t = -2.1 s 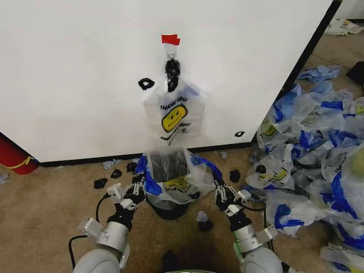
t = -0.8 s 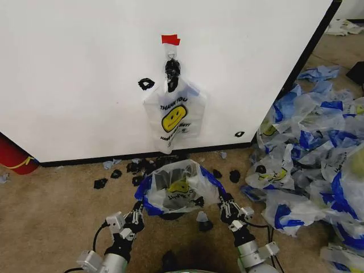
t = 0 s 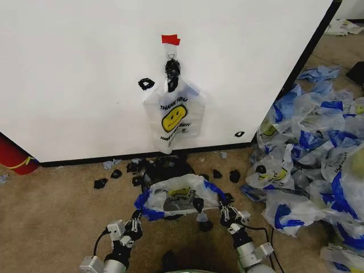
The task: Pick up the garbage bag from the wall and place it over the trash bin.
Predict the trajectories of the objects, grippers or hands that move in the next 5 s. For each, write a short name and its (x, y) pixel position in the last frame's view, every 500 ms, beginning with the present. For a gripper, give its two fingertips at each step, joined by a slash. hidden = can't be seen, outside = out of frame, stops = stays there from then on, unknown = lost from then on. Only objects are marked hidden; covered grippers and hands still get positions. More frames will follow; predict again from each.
robot's left gripper: (142, 205)/(142, 205) (141, 206)/(141, 206) (139, 205)/(139, 205) (138, 205)/(138, 205) (139, 207)/(139, 207) (137, 207)/(137, 207) (135, 202)/(137, 202) (127, 203)/(141, 201) stops
robot's right gripper: (220, 193)/(220, 193) (219, 190)/(219, 190) (217, 185)/(217, 185) (215, 184)/(215, 184) (215, 187)/(215, 187) (215, 188)/(215, 188) (216, 187)/(215, 188) (223, 188)/(212, 189) (225, 188)/(209, 191) (219, 192)/(204, 197) (219, 196)/(204, 204)

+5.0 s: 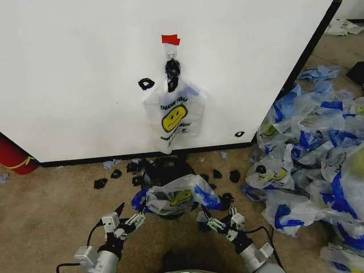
translucent smiley plastic bag with blue handles: (176, 196) (176, 196) (176, 196) (177, 196) (176, 196) (176, 196) (177, 196) (178, 197) (172, 185) (163, 178) (167, 182)
black mesh trash bin: (168, 187) (168, 187) (168, 187) (168, 187) (168, 187) (168, 187) (169, 187) (171, 188) (164, 182) (153, 179) (155, 186)
robot's left gripper: (125, 203)/(145, 200) (124, 201)/(145, 198) (124, 174)/(144, 172) (135, 153)/(150, 154) (157, 151)/(167, 154) (153, 158)/(162, 161) (158, 164)/(165, 166) (162, 168)/(162, 168) (152, 158)/(153, 158) (123, 168)/(124, 168) (131, 177)/(132, 177)
robot's right gripper: (219, 196)/(204, 204) (218, 199)/(205, 209) (219, 185)/(205, 193) (214, 182)/(199, 190) (216, 182)/(203, 190) (216, 181)/(204, 187) (219, 179)/(207, 185) (218, 179)/(208, 184) (217, 178)/(208, 182) (217, 175)/(207, 179) (219, 172)/(209, 177)

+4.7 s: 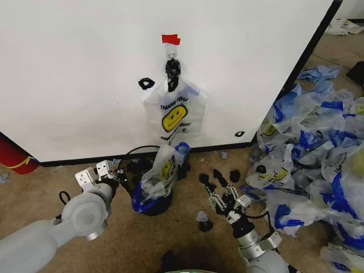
translucent smiley plastic bag with blue handles: (161, 178) (171, 185) (175, 195) (175, 204) (175, 205) (175, 205) (175, 205) (175, 205) (175, 205) (175, 206) (177, 208)
black mesh trash bin: (150, 180) (159, 189) (162, 196) (164, 197) (164, 197) (164, 197) (164, 197) (164, 197) (164, 197) (163, 198) (164, 200)
robot's left gripper: (124, 169)/(125, 168) (134, 178)/(134, 178) (136, 184)/(137, 183) (131, 183)/(143, 178) (122, 171)/(142, 165) (127, 175)/(146, 169) (132, 178)/(151, 173) (130, 177)/(149, 172) (130, 177)/(149, 172) (131, 178)/(150, 173) (132, 179)/(150, 175)
robot's right gripper: (216, 173)/(207, 178) (220, 172)/(210, 176) (220, 172)/(210, 176) (220, 172)/(210, 176) (219, 178)/(208, 180) (212, 200)/(202, 198) (214, 204)/(202, 202) (201, 204)/(189, 202) (194, 206)/(183, 205) (189, 205)/(178, 204) (187, 204)/(184, 203)

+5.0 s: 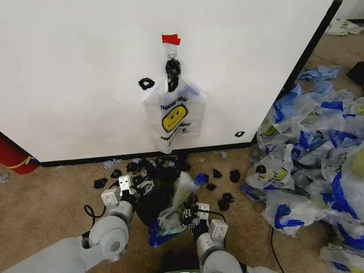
translucent smiley plastic bag with blue handles: (177, 208) (183, 205) (193, 180) (193, 180) stops
black mesh trash bin: (164, 200) (167, 198) (174, 180) (174, 180) (174, 181) (175, 181) (173, 182) (173, 182) (174, 182) stops
robot's left gripper: (132, 179)/(150, 175) (134, 177)/(152, 173) (140, 161)/(160, 158) (143, 164)/(162, 161) (145, 156)/(164, 153) (171, 182)/(191, 182) (173, 182)/(192, 181) (175, 183)/(195, 182) (184, 181)/(196, 181) (185, 181)/(187, 181) (174, 177)/(174, 177)
robot's right gripper: (187, 204)/(184, 203) (191, 199)/(190, 199) (198, 185)/(197, 185) (196, 185)/(196, 185) (200, 184)/(199, 184) (200, 177)/(199, 177) (198, 178)/(198, 178) (199, 179)/(198, 179) stops

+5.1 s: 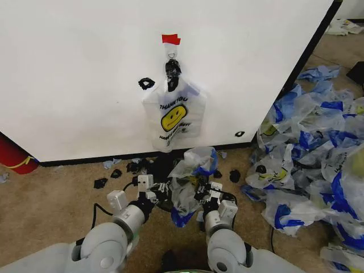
translucent smiley plastic bag with blue handles: (191, 182) (184, 183) (182, 184) (186, 182) (188, 181) (187, 177) (182, 171) (184, 172) (183, 173) (179, 173) (173, 171)
black mesh trash bin: (176, 181) (177, 182) (177, 183) (179, 182) (183, 179) (181, 175) (178, 170) (180, 171) (179, 171) (174, 171) (167, 170)
robot's left gripper: (171, 177)/(171, 177) (156, 171)/(156, 171) (152, 168)/(152, 168) (150, 164)/(160, 163) (142, 169)/(163, 169) (162, 167)/(179, 160) (169, 173)/(182, 164) (164, 162)/(184, 170) (170, 159)/(181, 183) (164, 160)/(173, 183) (162, 155)/(171, 178)
robot's right gripper: (201, 178)/(201, 178) (201, 179)/(201, 179) (202, 179)/(202, 179) (204, 178)/(204, 178) (207, 175)/(207, 175) (205, 170)/(205, 170) (202, 166)/(202, 166) (204, 166)/(204, 166) (204, 166)/(204, 166) (197, 165)/(197, 165) (192, 165)/(192, 165)

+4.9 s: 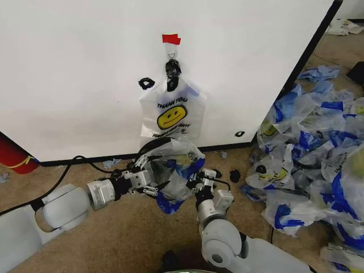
translucent smiley plastic bag with blue handles: (174, 171) (170, 172) (168, 174) (167, 175) (166, 176) (166, 179) (166, 182) (164, 182) (164, 180) (165, 178) (169, 176)
black mesh trash bin: (168, 170) (163, 171) (160, 172) (158, 173) (158, 174) (159, 178) (160, 184) (159, 189) (159, 188) (161, 185) (165, 183)
robot's left gripper: (161, 156)/(169, 179) (163, 155)/(171, 176) (163, 156)/(169, 170) (164, 158)/(168, 167) (164, 162)/(164, 162) (170, 157)/(170, 157) (159, 143)/(159, 143) (142, 143)/(142, 143) (138, 148)/(138, 148) (137, 149)/(139, 151) (133, 137)/(145, 148)
robot's right gripper: (193, 165)/(192, 165) (188, 165)/(188, 165) (186, 166)/(186, 166) (185, 167)/(185, 167) (185, 168)/(185, 168) (186, 169)/(186, 169) (188, 176)/(188, 176) (189, 179)/(189, 179) (191, 178)/(190, 178) (191, 175)/(191, 175) (194, 174)/(194, 174)

